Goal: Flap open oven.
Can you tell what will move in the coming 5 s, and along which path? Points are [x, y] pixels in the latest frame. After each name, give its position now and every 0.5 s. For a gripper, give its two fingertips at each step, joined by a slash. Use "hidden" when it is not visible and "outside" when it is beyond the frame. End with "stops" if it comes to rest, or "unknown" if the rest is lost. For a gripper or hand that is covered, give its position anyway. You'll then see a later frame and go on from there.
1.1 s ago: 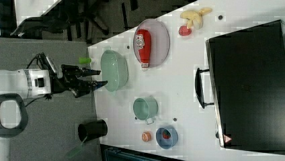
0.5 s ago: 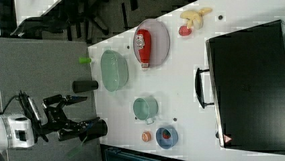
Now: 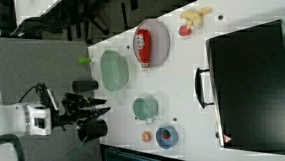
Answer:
oven door with black handle: [210, 88] [210, 88] [210, 88] [210, 88] [210, 88] [210, 88] [209, 88] [206, 87] [203, 87] stops
robot gripper: [106, 101]/[110, 108] [122, 101]/[125, 106] [143, 99]/[147, 102] [179, 92]/[184, 94] [189, 91]/[194, 92] [199, 89]/[204, 89] [205, 88]/[210, 87] [199, 88]/[203, 88] [193, 89]/[197, 89] [190, 90]/[193, 90] [186, 88]/[190, 89]

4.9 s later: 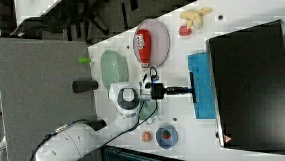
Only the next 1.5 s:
robot gripper: [191, 90]/[194, 91] [168, 84]/[172, 85] [134, 88]/[138, 90] [101, 91]/[104, 95]

